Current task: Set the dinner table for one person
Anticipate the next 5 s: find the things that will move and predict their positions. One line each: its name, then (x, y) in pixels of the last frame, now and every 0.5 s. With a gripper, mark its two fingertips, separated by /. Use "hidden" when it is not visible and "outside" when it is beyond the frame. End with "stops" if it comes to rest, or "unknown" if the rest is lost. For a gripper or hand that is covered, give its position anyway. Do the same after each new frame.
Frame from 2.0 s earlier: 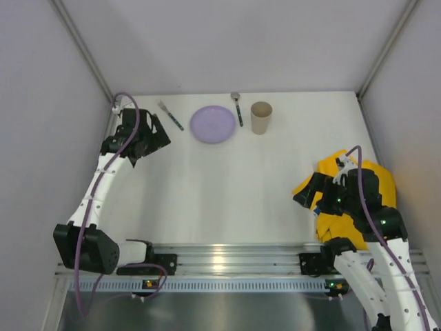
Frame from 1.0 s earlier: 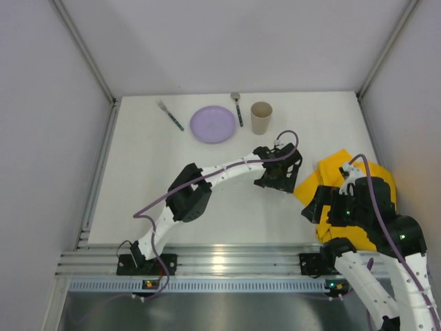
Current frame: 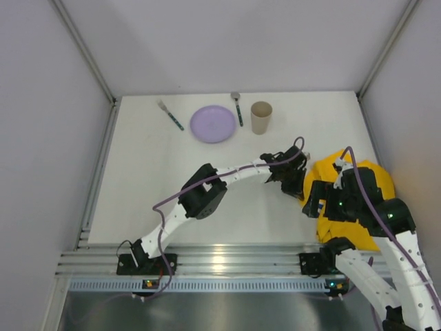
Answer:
yellow cartoon placemat: (350, 199) (278, 191) (261, 196) (260, 196) (259, 198) (253, 201) stops
purple plate: (213, 124) (213, 124) (211, 124) (211, 124) (211, 124) (211, 124) (211, 124) (212, 125) (217, 128) (225, 128) (235, 151)
beige cup: (261, 117) (261, 117) (261, 117) (261, 117) (261, 117) (261, 117) (261, 117) (261, 117) (261, 117) (261, 117) (270, 120)
robot's left gripper: (302, 198)/(302, 198) (207, 186)/(207, 186) (170, 216)/(193, 204) (194, 164)/(214, 160) (213, 160)/(213, 160) (170, 182)/(170, 182) (174, 157)/(174, 157) (186, 133)/(199, 127) (196, 133)/(196, 133) (198, 132)/(198, 132) (210, 174)/(210, 174)
robot's right gripper: (304, 210)/(329, 213) (287, 202)/(310, 206) (285, 200)/(307, 204) (287, 205)/(310, 211) (286, 205)/(309, 211) (275, 191)/(297, 196) (275, 192)/(296, 196) (278, 160)/(301, 165) (283, 152)/(307, 158) (263, 99)/(283, 107) (274, 121)/(274, 121)

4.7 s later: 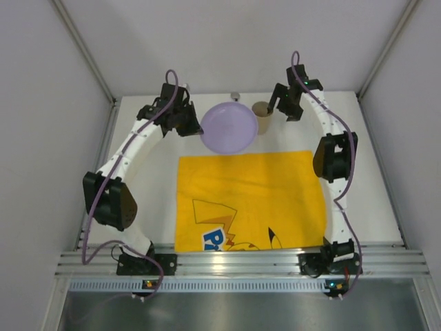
purple plate: (229, 128) (241, 172) (248, 201) stops
beige cup: (261, 117) (277, 122) (294, 144) (294, 157) stops
green-handled fork: hidden hidden (170, 115) (170, 115) (170, 115) (170, 115) (170, 115) (170, 114) (170, 110) (179, 144) (193, 185)
robot's left gripper: (202, 132)/(202, 132) (220, 193)/(220, 193) (218, 196)/(227, 197) (208, 179)/(225, 179) (194, 145)/(216, 146) (164, 121)/(184, 115) (169, 126)/(187, 119) (176, 119)/(176, 119) (169, 114)/(169, 114) (181, 163)/(182, 163) (195, 200)/(195, 200)
robot's right gripper: (269, 112)/(286, 119) (277, 120)/(278, 120) (308, 149)/(309, 149) (301, 161)/(302, 161) (294, 160)/(314, 164) (322, 138)/(350, 146) (320, 158)/(347, 168) (312, 157)/(338, 166) (305, 154)/(331, 162) (302, 160)/(326, 166) (306, 179)/(330, 184)

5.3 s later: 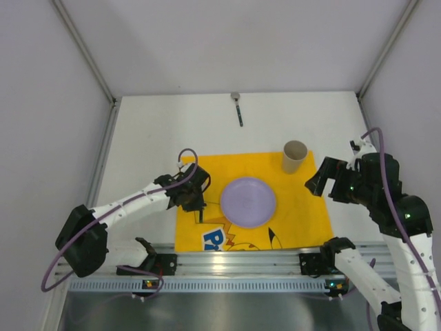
green-handled fork: (201, 196) (205, 204) stops
green-handled spoon: (238, 109) (238, 109) hidden hidden hidden hidden (227, 118) (243, 127) (258, 149) (263, 144) (267, 144)
robot's left gripper: (201, 208)/(202, 208) (195, 196)/(219, 192) (225, 121)/(246, 120) (232, 119)/(249, 116) (232, 119)/(234, 119) (225, 124)/(228, 125) (219, 132)/(219, 132) (237, 136)/(237, 136) (247, 167)/(247, 167) (253, 166)/(253, 166) (248, 165)/(257, 161)
robot's right gripper: (307, 183)/(331, 188) (301, 170)/(325, 175) (301, 156)/(326, 161) (314, 183)/(341, 193) (310, 181)/(337, 191) (302, 175)/(328, 183) (302, 174)/(327, 180) (284, 151)/(305, 157) (266, 143)/(278, 153) (254, 153)/(257, 155) (257, 145)/(258, 145)

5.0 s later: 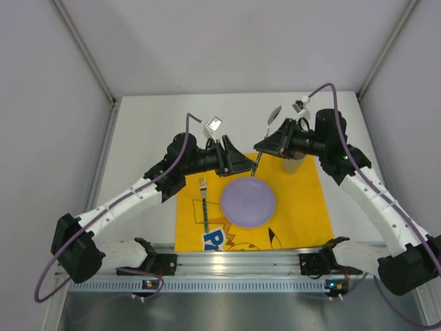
yellow cartoon placemat: (251, 202) (251, 202) (251, 202) (251, 202) (251, 202) (251, 202) (251, 202) (251, 200) (247, 192) (244, 185) (244, 185)
purple plate: (248, 202) (248, 202) (248, 202) (248, 202) (248, 202) (248, 202) (248, 202) (248, 201) (244, 193) (240, 185) (240, 185)
beige cup: (294, 157) (294, 157) (294, 157) (294, 157) (294, 157) (294, 157) (294, 157) (294, 156) (291, 149) (287, 143) (287, 143)
green-handled fork: (205, 204) (205, 204) (205, 204) (205, 204) (205, 204) (205, 204) (205, 204) (204, 202) (202, 193) (198, 185) (198, 185)
green-handled spoon: (265, 140) (293, 206) (293, 210) (290, 210) (292, 210) (294, 210) (294, 210) (293, 209) (289, 203) (284, 196) (284, 196)
robot's left gripper: (250, 166)/(256, 164) (188, 156)/(211, 149) (171, 161)/(193, 153) (168, 160)/(190, 153) (168, 161)/(187, 153) (175, 165)/(191, 158) (179, 167)/(190, 163) (189, 163)/(189, 163) (186, 153)/(186, 153) (182, 147)/(183, 147) (155, 160)/(174, 152)
robot's right gripper: (256, 147)/(257, 147) (288, 206)/(289, 206) (291, 219)/(292, 219) (284, 203)/(293, 204) (317, 157)/(329, 164) (315, 154)/(323, 161) (310, 155)/(318, 163) (306, 158)/(307, 158) (305, 151)/(305, 151) (302, 146)/(303, 146) (302, 146)/(315, 158)

